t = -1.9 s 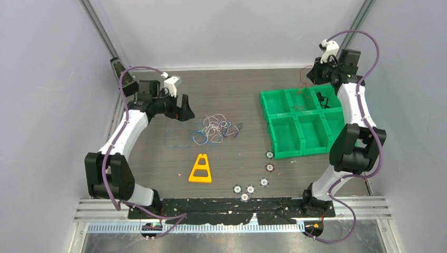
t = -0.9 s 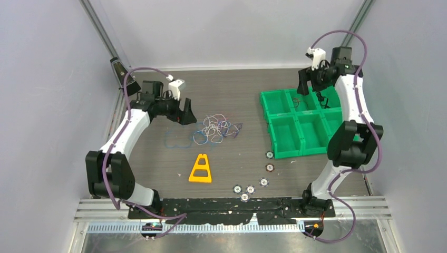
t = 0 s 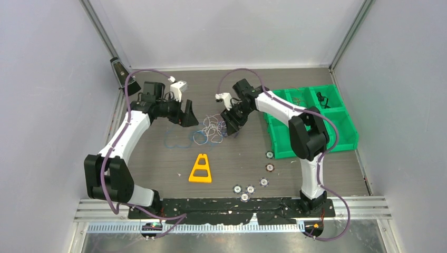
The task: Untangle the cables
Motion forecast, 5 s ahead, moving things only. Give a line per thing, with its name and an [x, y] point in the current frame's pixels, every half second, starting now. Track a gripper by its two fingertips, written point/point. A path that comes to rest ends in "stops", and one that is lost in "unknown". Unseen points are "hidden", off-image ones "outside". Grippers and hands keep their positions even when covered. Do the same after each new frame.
purple cable: [228, 129] [227, 129] [222, 114] [211, 83] [274, 78] [316, 96] [329, 122] [333, 126] [337, 130] stops
robot's left gripper: [187, 117]/[198, 122] [186, 117]/[197, 123] [193, 106]/[205, 121] [210, 99]/[218, 107] [194, 116]/[204, 123] [194, 110]/[208, 121] [195, 112]/[209, 123] [195, 114]/[208, 125] [192, 114]/[206, 124] [181, 122]/[194, 125] [181, 126]/[194, 128]
robot's right gripper: [229, 134]/[233, 129] [234, 135]/[234, 135] [217, 96]/[217, 96] [206, 64]/[206, 64] [256, 42]/[256, 41] [333, 89]/[333, 89] [341, 111]/[342, 111] [347, 117]/[347, 117] [330, 110]/[346, 108] [239, 112]/[246, 104] [222, 118]/[230, 113]

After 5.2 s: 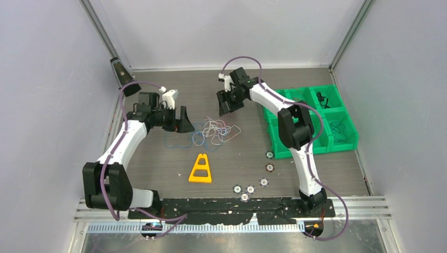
red cable: [224, 129] [222, 125] [216, 115] [210, 94] [212, 68] [253, 73] [297, 85] [285, 95] [275, 103] [273, 101] [271, 100]
robot's left gripper: [181, 127]/[194, 129] [181, 127]/[194, 129] [180, 128]/[194, 130] [184, 92]/[199, 105] [202, 97]/[210, 104] [190, 113]/[205, 122] [191, 111]/[205, 120] [191, 111]/[205, 121] [189, 113]/[204, 122] stops
robot's right gripper: [220, 116]/[229, 112] [222, 119]/[228, 117] [219, 116]/[219, 116] [206, 79]/[207, 79] [202, 57]/[202, 57] [272, 50]/[273, 50] [296, 64]/[296, 64] [285, 80]/[286, 80] [267, 95]/[267, 95] [266, 93]/[266, 93] [263, 84]/[263, 84]

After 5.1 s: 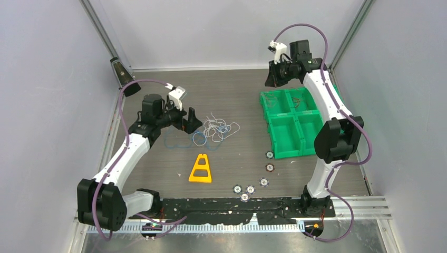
white cable: [216, 130] [216, 130] [216, 130] [216, 130] [216, 130] [215, 130] [215, 129] [205, 116] [204, 96] [215, 73] [217, 71]
blue cable: [196, 137] [196, 137] [196, 137] [196, 137] [196, 137] [196, 137] [196, 137] [194, 132] [195, 124] [202, 115] [202, 118]
robot's left gripper: [187, 113]/[202, 123] [186, 114]/[201, 123] [176, 120]/[192, 125] [179, 129]/[189, 129] [198, 125]/[204, 126] [206, 127]/[214, 128] [206, 120]/[219, 123] [211, 97]/[220, 107] [203, 119]/[208, 122] [195, 120]/[198, 121] [205, 94]/[213, 103]
robot's right gripper: [267, 85]/[267, 85] [276, 93]/[276, 93] [272, 104]/[284, 100] [249, 103]/[260, 93] [225, 124]/[232, 119] [232, 129]/[238, 123] [229, 119]/[229, 119] [214, 96]/[214, 96] [220, 43]/[220, 43] [235, 8]/[235, 8] [229, 18]/[229, 18]

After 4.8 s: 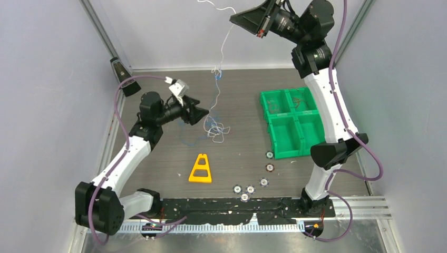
white cable: [217, 71] [216, 71] [216, 79] [227, 72] [237, 74] [242, 74] [243, 71] [239, 67] [225, 79] [217, 83] [216, 85]
white cable: [218, 131] [218, 131] [218, 132] [217, 132] [217, 132] [217, 132] [217, 132] [220, 132] [228, 137] stops
blue cable: [203, 117] [200, 119] [198, 121] [195, 125] [195, 129] [194, 132] [194, 131] [196, 131] [212, 140] stops
robot's left gripper: [200, 102]/[208, 110] [213, 91]/[221, 100] [202, 112]/[202, 112] [187, 128]/[188, 128] [178, 134]/[179, 134] [192, 110]/[203, 120] [211, 118]/[218, 122] [213, 85]/[213, 85] [203, 82]/[203, 82] [208, 83]/[209, 83] [212, 75]/[212, 75]
robot's right gripper: [230, 19]/[230, 19] [226, 19]/[226, 19] outside outside outside outside outside outside [247, 48]/[247, 48] [220, 71]/[220, 71] [213, 83]/[213, 83]

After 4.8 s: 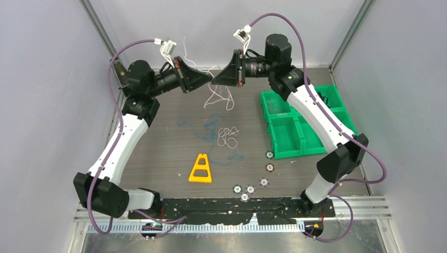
white cable: [215, 85] [218, 85] [217, 90] [225, 86] [220, 90] [213, 93] [223, 90] [222, 94] [223, 95] [223, 100] [219, 102]
robot's left gripper: [212, 76]/[212, 76] [213, 72]/[213, 72] [214, 74]/[214, 74] [180, 75]/[193, 82] [206, 70]/[220, 96] [215, 69]/[228, 94] [201, 88]/[218, 111] [215, 76]/[230, 100] [218, 72]/[233, 98] [220, 75]/[233, 102] [222, 84]/[224, 88]

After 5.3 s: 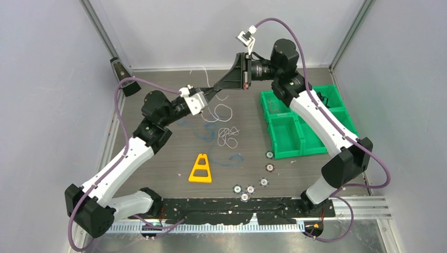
white cable: [214, 102] [219, 107] [230, 102] [264, 100] [308, 121] [319, 127] [317, 133] [317, 135] [318, 138] [317, 138] [314, 136]
robot's left gripper: [222, 86]/[222, 87] [219, 88]/[220, 89] [225, 92]/[226, 93] [213, 104]/[222, 123] [211, 110]/[220, 129] [212, 111]/[221, 129] [211, 110]/[220, 129] [208, 111]/[218, 129] [206, 114]/[217, 128] [205, 114]/[217, 128] [197, 114]/[211, 123]
robot's right gripper: [215, 87]/[215, 87] [219, 84]/[219, 84] [224, 84]/[224, 84] [277, 85]/[277, 85] [311, 103]/[311, 103] [315, 116]/[315, 116] [316, 125]/[316, 125] [311, 132]/[311, 132] [308, 142]/[308, 142] [309, 128]/[317, 124] [299, 115]/[311, 109]

